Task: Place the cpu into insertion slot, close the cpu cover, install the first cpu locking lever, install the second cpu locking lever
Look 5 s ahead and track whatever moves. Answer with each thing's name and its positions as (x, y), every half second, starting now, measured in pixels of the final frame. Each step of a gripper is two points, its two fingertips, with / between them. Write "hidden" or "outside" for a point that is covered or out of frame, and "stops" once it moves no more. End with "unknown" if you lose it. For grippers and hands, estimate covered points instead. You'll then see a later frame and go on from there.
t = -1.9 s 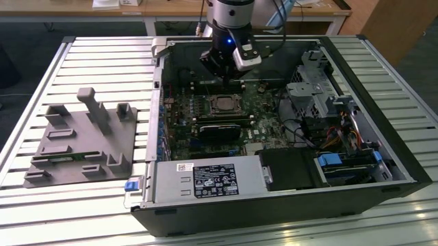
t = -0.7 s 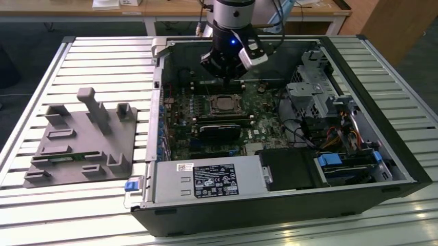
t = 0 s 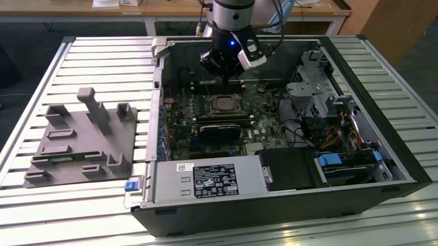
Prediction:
gripper: (223, 92)/(223, 92) (217, 92)/(216, 92) (212, 92)/(212, 92) (208, 93)/(208, 93) (204, 93)/(204, 93) (201, 93)/(200, 93) (200, 92)/(200, 92) (200, 91)/(199, 91) (199, 89)/(199, 89) (200, 88)/(200, 88) (208, 88)/(207, 88)

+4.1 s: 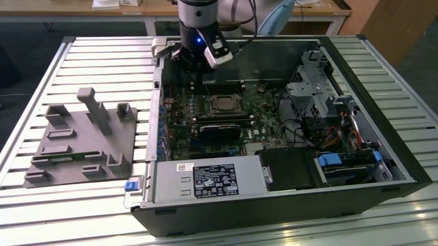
metal cpu locking lever: (208, 90) (211, 90) (215, 90) (218, 90) (221, 90) stops
gripper: (199, 89)/(199, 89) (202, 88)/(201, 88) (209, 88)/(209, 88) (214, 88)/(214, 88) (214, 87)/(214, 87) (216, 89)/(216, 89) (220, 90)/(220, 90) (220, 91)/(220, 91) (222, 91)/(222, 91) stops

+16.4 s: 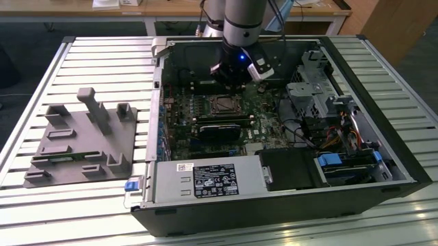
gripper: (231, 100)/(231, 100) (231, 101)/(231, 101) (232, 98)/(231, 98) (232, 97)/(231, 97) (232, 98)/(232, 98) (233, 101)/(233, 101) (233, 104)/(232, 104) (232, 103)/(232, 103) (233, 107)/(232, 107) stops

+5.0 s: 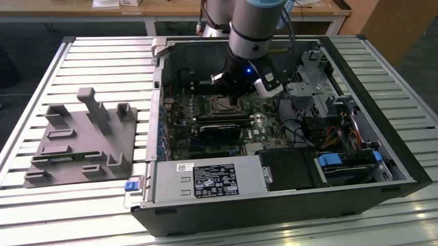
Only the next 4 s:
gripper: (233, 109)/(232, 109) (233, 112)/(233, 112) (227, 113)/(226, 113) (223, 112)/(223, 112) (223, 114)/(223, 114) (218, 115)/(218, 115) (218, 117)/(218, 117) stops

